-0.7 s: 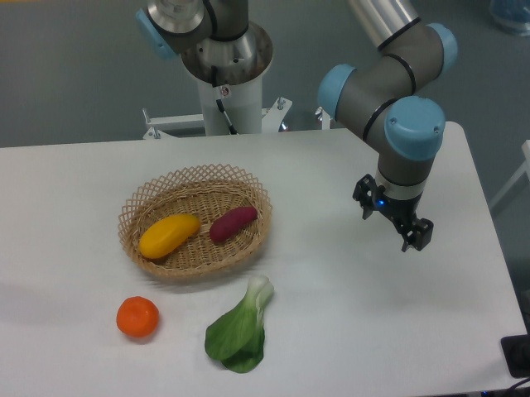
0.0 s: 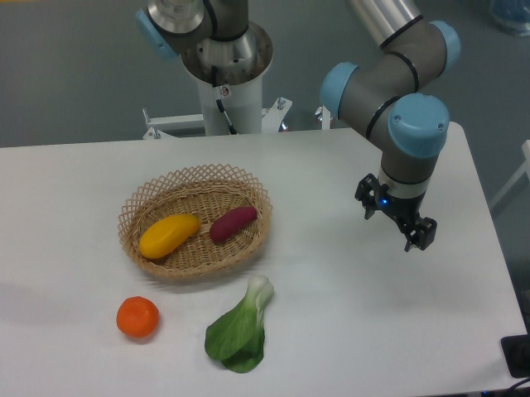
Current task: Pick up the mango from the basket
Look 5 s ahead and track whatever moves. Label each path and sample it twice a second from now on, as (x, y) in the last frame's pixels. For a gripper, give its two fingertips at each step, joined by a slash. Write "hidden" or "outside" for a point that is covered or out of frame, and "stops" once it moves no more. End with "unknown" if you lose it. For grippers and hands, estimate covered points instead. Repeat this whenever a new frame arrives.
yellow mango: (169, 235) (169, 235) (169, 235) (169, 235) (169, 235) (168, 235) (167, 236) (165, 237) (163, 240) (167, 243) (196, 249)
gripper: (408, 248)/(371, 218) (384, 247)/(346, 220) (346, 241)/(306, 217) (283, 248)/(247, 220) (225, 233)/(195, 203) (199, 231)/(168, 203) (191, 234)/(160, 206) (189, 239)/(158, 214) (180, 235)/(167, 227) (182, 236)/(168, 227) (208, 243)/(192, 234)

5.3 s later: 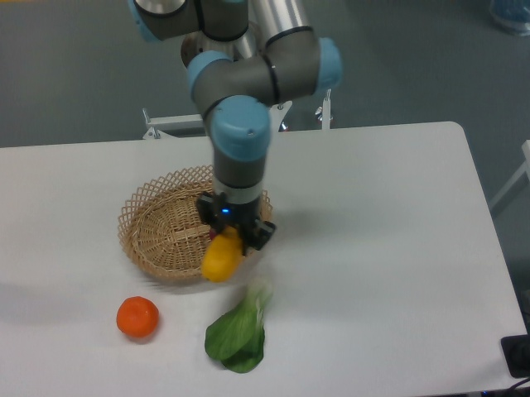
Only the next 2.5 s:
yellow mango: (223, 255) (295, 261) (353, 257) (386, 254) (400, 248) (407, 249)
gripper: (241, 249)/(225, 241) (312, 258)/(295, 250) (375, 251)/(356, 245) (403, 250)/(385, 242) (419, 244)/(402, 235) (426, 246)/(410, 237)

